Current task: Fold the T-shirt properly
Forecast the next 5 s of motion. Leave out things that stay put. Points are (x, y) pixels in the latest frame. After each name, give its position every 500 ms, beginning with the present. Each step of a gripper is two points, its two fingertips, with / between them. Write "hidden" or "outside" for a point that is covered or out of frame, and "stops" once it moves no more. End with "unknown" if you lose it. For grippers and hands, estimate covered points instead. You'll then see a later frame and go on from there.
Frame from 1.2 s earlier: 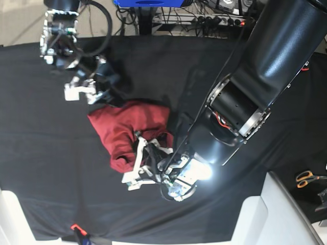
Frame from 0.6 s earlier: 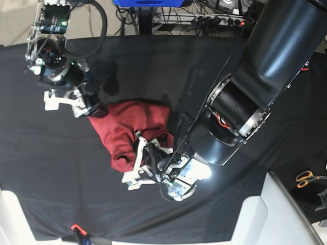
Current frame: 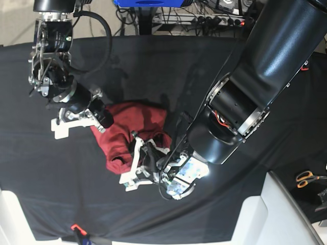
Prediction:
red T-shirt: (131, 134) (131, 131) (130, 134) (130, 137) (131, 140) (131, 141) stops
robot's left gripper: (134, 151)/(132, 148) (133, 143)/(131, 140) (134, 158)/(130, 148) (140, 167)/(134, 147) (138, 195)/(130, 175) (140, 209)/(132, 197) (126, 173)/(126, 173) (141, 165)/(141, 165) (145, 188)/(145, 188) (151, 216)/(151, 216) (139, 140)/(139, 140)
robot's right gripper: (105, 128)/(104, 128) (104, 127)/(104, 127) (104, 126)/(104, 125) (104, 126)/(104, 125) (103, 125)/(102, 125) (101, 124)/(101, 124) (97, 125)/(97, 125) (96, 125)/(96, 124) (97, 124)/(97, 124) (96, 127)/(96, 127) (102, 130)/(102, 130)

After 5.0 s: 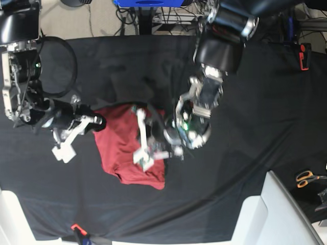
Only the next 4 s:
robot's left gripper: (139, 140)/(139, 140) (138, 128)/(138, 128) (145, 122)/(145, 122) (164, 138)/(164, 138) (215, 102)/(215, 102) (233, 50)/(233, 50) outside outside outside
robot's right gripper: (102, 130)/(102, 130) (108, 132)/(108, 132) (109, 113)/(109, 113) (110, 124)/(109, 124) (86, 104)/(85, 105) (88, 71)/(87, 72) (48, 32)/(48, 33) outside outside

